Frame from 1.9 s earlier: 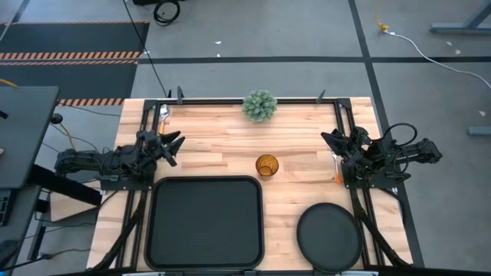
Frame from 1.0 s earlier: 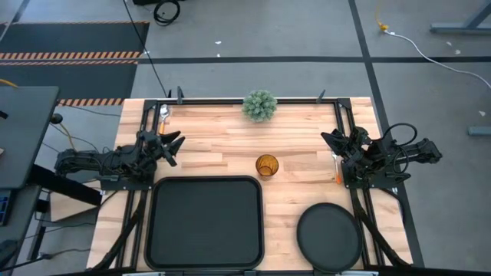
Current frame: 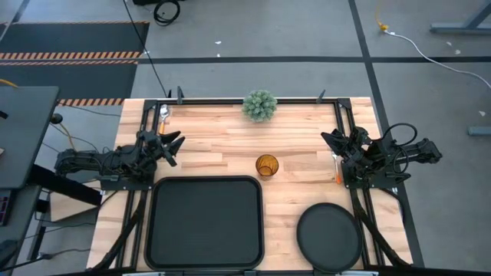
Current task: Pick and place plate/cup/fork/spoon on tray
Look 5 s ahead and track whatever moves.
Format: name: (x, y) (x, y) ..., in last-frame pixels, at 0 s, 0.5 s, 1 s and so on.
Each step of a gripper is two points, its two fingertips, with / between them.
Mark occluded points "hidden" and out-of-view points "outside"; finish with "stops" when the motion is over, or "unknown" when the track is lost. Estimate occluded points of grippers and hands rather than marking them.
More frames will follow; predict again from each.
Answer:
robot's right gripper: (322, 134)/(321, 133) (322, 134)/(321, 133) (322, 134)/(321, 133) (321, 139)/(320, 137) (324, 169)/(321, 166) (318, 178)/(316, 175) stops

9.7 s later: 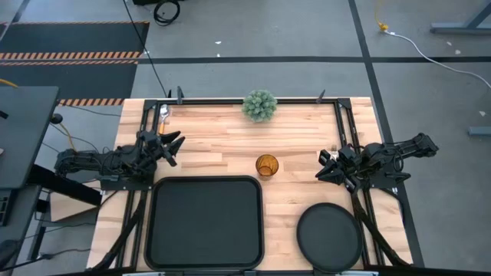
robot's right gripper: (317, 178)/(315, 176) (317, 178)/(315, 176) (317, 178)/(315, 176) (317, 178)/(315, 176) (317, 178)/(315, 176) (317, 178)/(315, 176) (317, 178)/(315, 176) (317, 164)/(315, 162) (305, 175)/(305, 174) (299, 173)/(299, 172) (289, 176)/(289, 176)

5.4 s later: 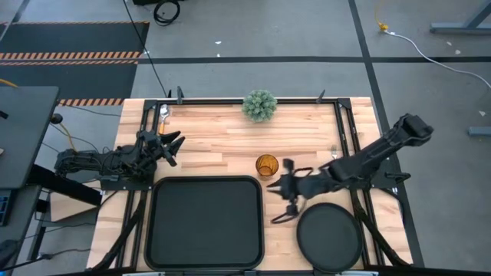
amber plastic cup: (267, 166) (267, 166) (267, 166) (260, 166) (251, 166) (237, 167) (207, 173) (190, 188) (183, 201) (198, 196) (201, 197)
robot's right gripper: (266, 191)/(266, 187) (260, 188)/(260, 173) (265, 179)/(266, 168) (263, 178)/(263, 176) (259, 176)/(259, 176) (236, 181)/(236, 180) (207, 186)/(207, 185) (179, 201)/(179, 200) (182, 210)/(182, 209) (196, 203)/(196, 202) (196, 213)/(196, 212)

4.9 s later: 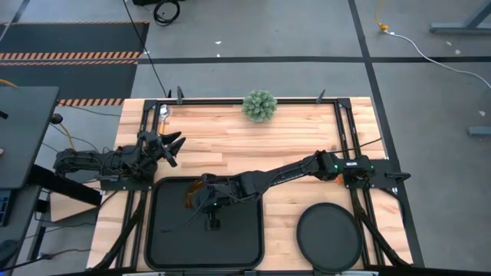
amber plastic cup: (197, 196) (215, 199) (216, 199) (217, 199) (218, 199) (218, 199) (201, 203) (197, 205) (197, 205) (196, 200) (195, 194)
robot's left gripper: (182, 132)/(186, 138) (178, 127)/(181, 132) (183, 133)/(186, 137) (188, 142)/(191, 147) (192, 150)/(195, 155) (198, 163)/(198, 172) (193, 187)/(189, 197) (198, 200)/(191, 214) (209, 214)/(202, 232) (207, 214)/(200, 232) (193, 219)/(186, 237)
robot's right gripper: (195, 209)/(195, 208) (212, 215)/(212, 215) (217, 207)/(217, 205) (214, 206)/(215, 197) (222, 201)/(224, 191) (246, 200)/(248, 191) (212, 214)/(213, 204) (217, 214)/(218, 205) (224, 214)/(226, 205) (229, 218)/(231, 210) (214, 223)/(215, 214)

